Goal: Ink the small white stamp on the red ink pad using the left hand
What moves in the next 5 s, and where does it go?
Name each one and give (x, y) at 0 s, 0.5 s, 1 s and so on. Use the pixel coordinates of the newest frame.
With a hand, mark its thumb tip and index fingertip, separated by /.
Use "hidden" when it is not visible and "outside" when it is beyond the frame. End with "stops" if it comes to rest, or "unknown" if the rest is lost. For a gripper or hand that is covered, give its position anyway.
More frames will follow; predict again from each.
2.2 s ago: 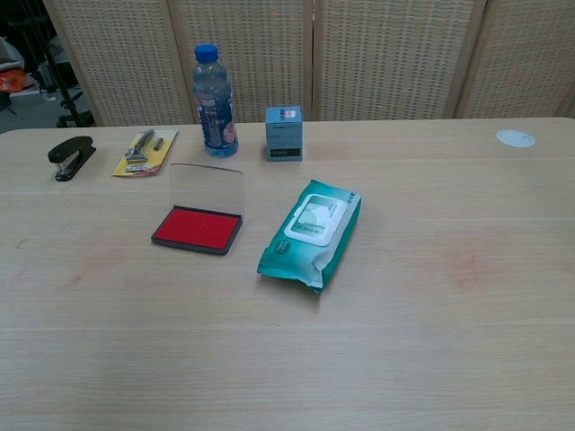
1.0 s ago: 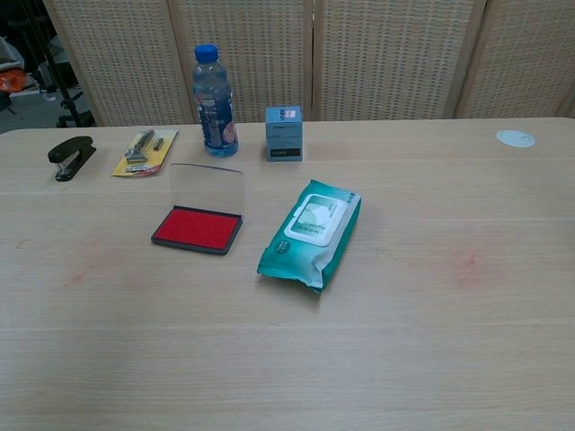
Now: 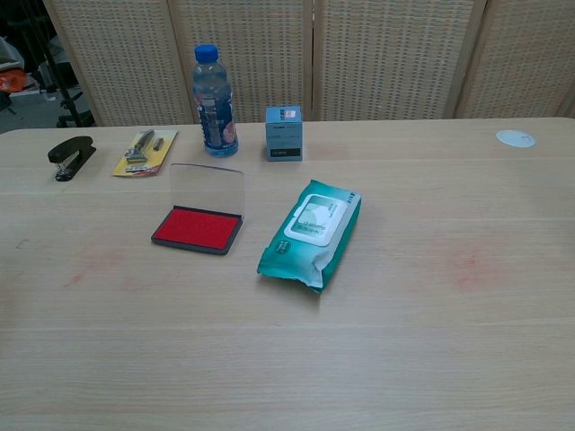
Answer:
small white stamp with red base: hidden hidden hidden hidden hidden (55, 184) (136, 198) (167, 206) (180, 210) (186, 213) (190, 215)
left robot hand: outside outside outside outside outside (36, 177)/(48, 171) (122, 191)/(134, 184) (156, 198)/(166, 193) (170, 203)/(179, 197) (177, 207)/(187, 200) (183, 211)/(194, 203)

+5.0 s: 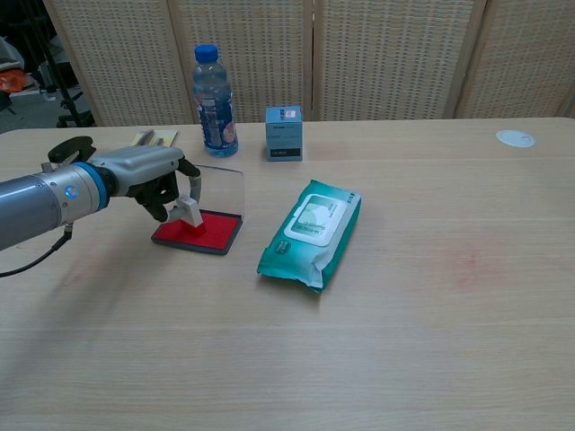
small white stamp with red base: (190, 215) (190, 215) (185, 213) (172, 185) (99, 168) (49, 197) (36, 217) (38, 223) (38, 221) (42, 217) (42, 217)
left robot hand: (183, 211)/(194, 203) (183, 214)/(193, 204) (180, 215)/(190, 203) (167, 185)/(177, 171) (92, 168)/(103, 154) (42, 195)/(53, 182) (29, 215)/(39, 201) (31, 222)/(41, 209) (31, 222)/(41, 208) (32, 212)/(43, 196) (31, 204)/(43, 189)

